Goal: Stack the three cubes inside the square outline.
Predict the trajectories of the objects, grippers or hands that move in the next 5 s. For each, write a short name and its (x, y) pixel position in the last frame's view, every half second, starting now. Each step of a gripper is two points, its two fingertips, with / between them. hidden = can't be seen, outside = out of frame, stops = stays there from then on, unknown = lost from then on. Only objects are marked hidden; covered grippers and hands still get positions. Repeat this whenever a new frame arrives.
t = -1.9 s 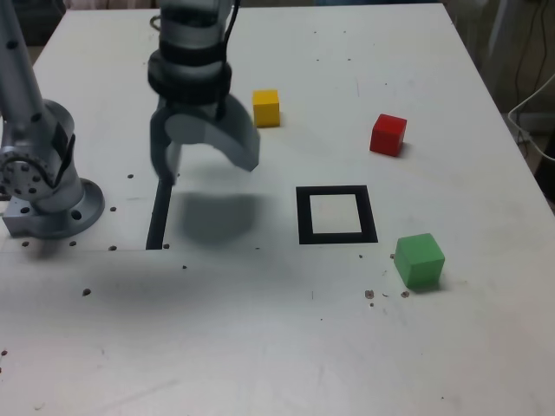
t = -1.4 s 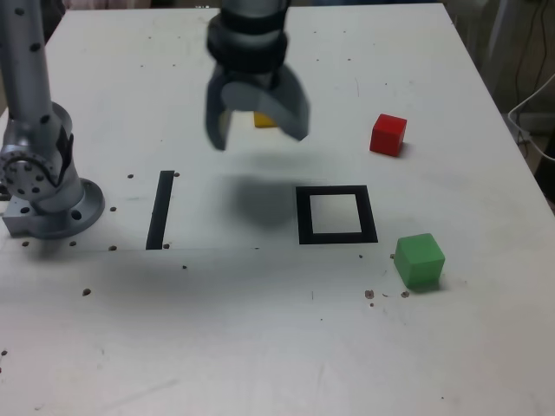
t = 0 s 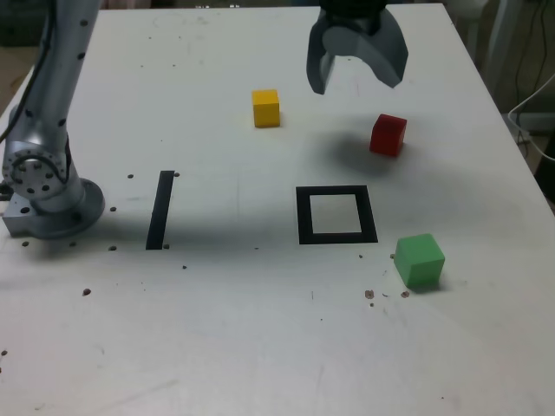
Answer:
red cube: (388, 135) (388, 135) (388, 135) (386, 135) (382, 134) (377, 133) (361, 114) (336, 133) (327, 160) (327, 175) (330, 187)
gripper: (395, 101)/(330, 86) (414, 119)/(353, 101) (415, 139)/(360, 120) (409, 146)/(366, 132) (398, 146)/(366, 136) (387, 143)/(371, 138) (369, 126)/(352, 121) (345, 142)/(326, 137) (331, 166)/(312, 164) (328, 187)/(309, 186) (335, 196)/(316, 194)

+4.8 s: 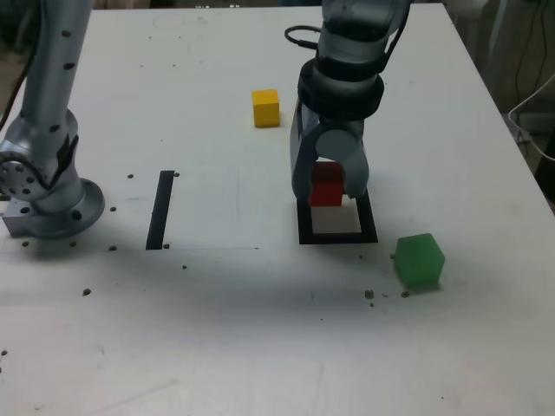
red cube: (327, 184) (331, 193) (330, 204) (330, 209) stops
gripper: (332, 192)/(313, 191) (338, 203)/(319, 201) (350, 213)/(312, 209) (374, 211)/(312, 203) (376, 204)/(303, 194) (372, 193)/(297, 182) (334, 134)/(262, 120) (303, 99)/(238, 91) (294, 101)/(236, 97) (294, 112)/(244, 108) (277, 112)/(256, 111)

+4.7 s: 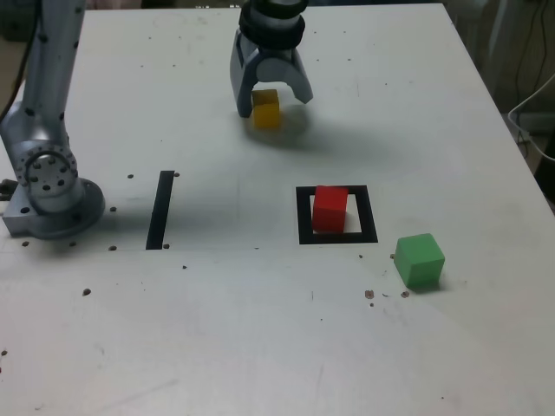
yellow cube: (266, 108) (270, 107) (272, 105) (277, 101) (301, 107) (315, 135) (317, 152) (320, 161) (323, 168) (327, 179) (327, 181)
gripper: (290, 113)/(249, 111) (273, 111)/(259, 110) (264, 111)/(259, 111) (267, 102)/(262, 102) (300, 115)/(295, 115) (310, 141)/(304, 140) (313, 160)/(306, 159) (315, 168)/(308, 167) (318, 174)/(311, 173) (320, 184)/(313, 183) (332, 189)/(313, 187)

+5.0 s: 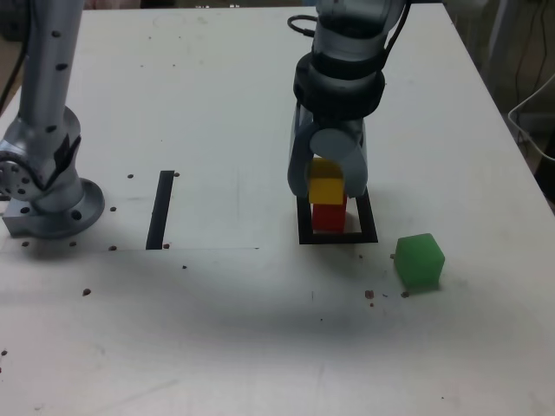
gripper: (332, 189)/(313, 187) (358, 192)/(313, 186) (382, 192)/(305, 180) (384, 191)/(306, 179) (372, 185)/(295, 173) (351, 175)/(269, 164) (404, 199)/(311, 195) (453, 240)/(358, 234) (459, 259)/(374, 253) (454, 262)/(380, 257) (454, 265)/(388, 261)

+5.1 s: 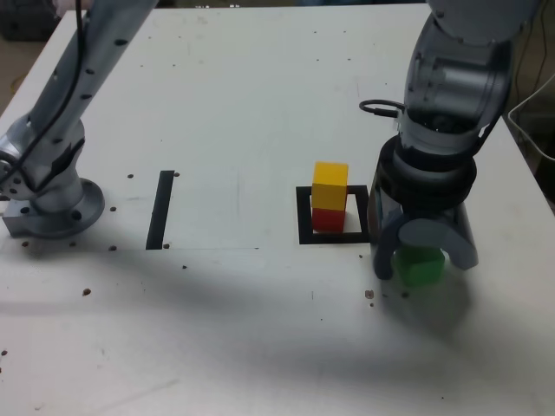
green cube: (420, 261) (417, 261) (412, 258) (399, 219) (386, 180) (336, 143) (320, 134) (327, 145) (334, 156) (333, 155) (332, 160)
gripper: (457, 268)/(391, 264) (443, 265)/(391, 262) (408, 261)/(394, 260) (409, 249)/(397, 249) (389, 190)/(377, 189) (325, 135)/(313, 133) (320, 148)/(308, 146) (330, 162)/(319, 160) (345, 164)/(324, 162) (389, 167)/(316, 157) (393, 167)/(311, 155)

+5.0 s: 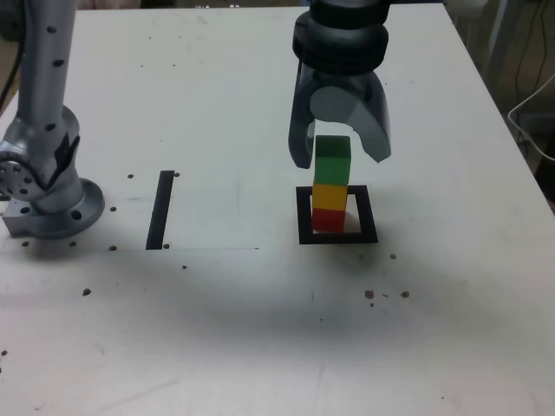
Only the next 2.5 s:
gripper: (393, 167)/(311, 155) (384, 166)/(302, 153) (380, 156)/(296, 143) (333, 143)/(246, 128) (272, 144)/(186, 129) (239, 166)/(155, 150)

